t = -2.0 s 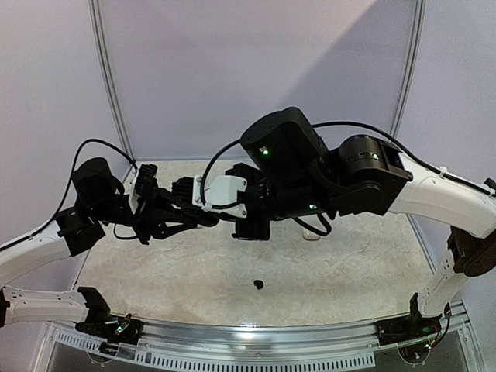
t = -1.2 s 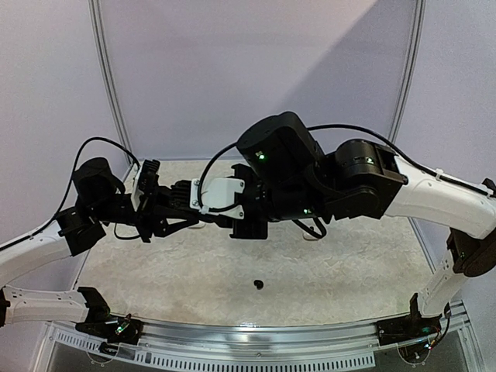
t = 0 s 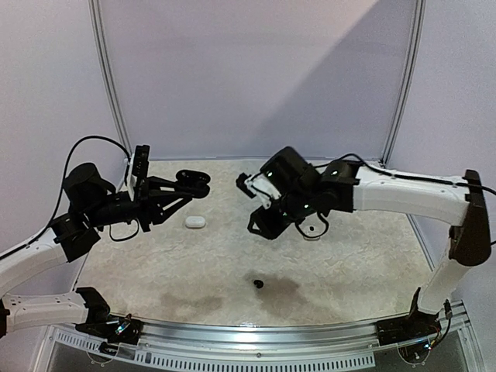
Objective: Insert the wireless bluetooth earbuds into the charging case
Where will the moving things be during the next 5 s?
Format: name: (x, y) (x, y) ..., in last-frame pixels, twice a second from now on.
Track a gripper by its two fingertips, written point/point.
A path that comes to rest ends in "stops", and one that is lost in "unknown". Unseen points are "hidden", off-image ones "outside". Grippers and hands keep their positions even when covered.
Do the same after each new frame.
robot's right gripper: (250, 229)/(258, 222) (254, 269)/(260, 266) (258, 278)/(264, 275) (257, 282)/(262, 279) (257, 283)/(257, 282) (255, 262)/(255, 262) (244, 172)/(244, 172) (188, 161)/(188, 161) (178, 180)/(178, 180) (181, 186)/(181, 186) (180, 194)/(180, 187)

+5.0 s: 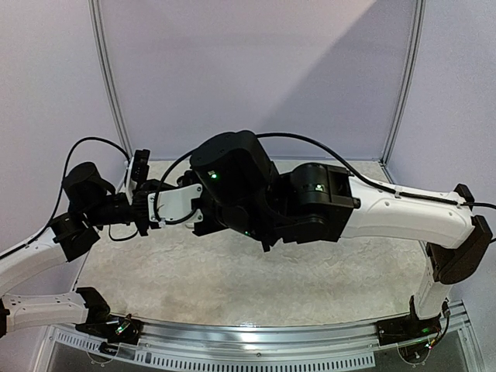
black charging case: hidden hidden hidden (193, 190) (193, 192) (192, 193) (192, 194) (194, 197) (195, 198) (198, 203) (198, 207)
robot's left gripper: (191, 194)/(191, 202) (191, 195)/(191, 202) (190, 191)/(190, 199) (190, 193)/(190, 201) (191, 194)/(191, 203) (191, 194)/(191, 203) (191, 195)/(191, 204) (192, 198)/(192, 207) (192, 198)/(192, 207) (194, 206)/(194, 216) (194, 205)/(195, 214)
robot's right gripper: (180, 194)/(180, 187) (182, 195)/(182, 185) (182, 203)/(183, 191) (188, 168)/(190, 161) (181, 180)/(182, 175) (184, 187)/(185, 183) (184, 189)/(184, 187) (184, 194)/(185, 193) (184, 189)/(186, 183) (198, 150)/(201, 145) (190, 191)/(192, 187)

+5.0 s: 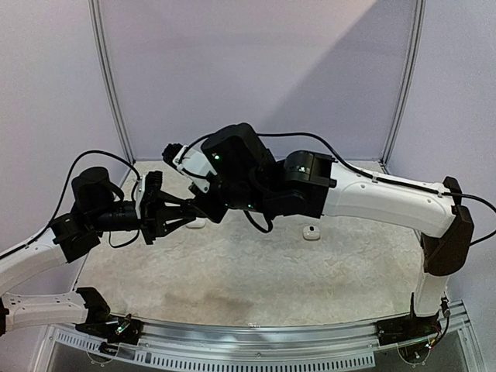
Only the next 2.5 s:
black charging case: (198, 207) (196, 200) (208, 190) (229, 228) (235, 241) (234, 242)
robot's left gripper: (194, 205)/(195, 214) (193, 200)/(194, 207) (206, 182)/(209, 186) (232, 230)/(235, 231) (220, 231)/(236, 234) (159, 179)/(179, 193)
robot's right gripper: (190, 191)/(193, 187) (214, 182)/(218, 178) (312, 216)/(329, 214) (316, 216)/(344, 218) (315, 217)/(345, 222) (344, 200)/(371, 209)

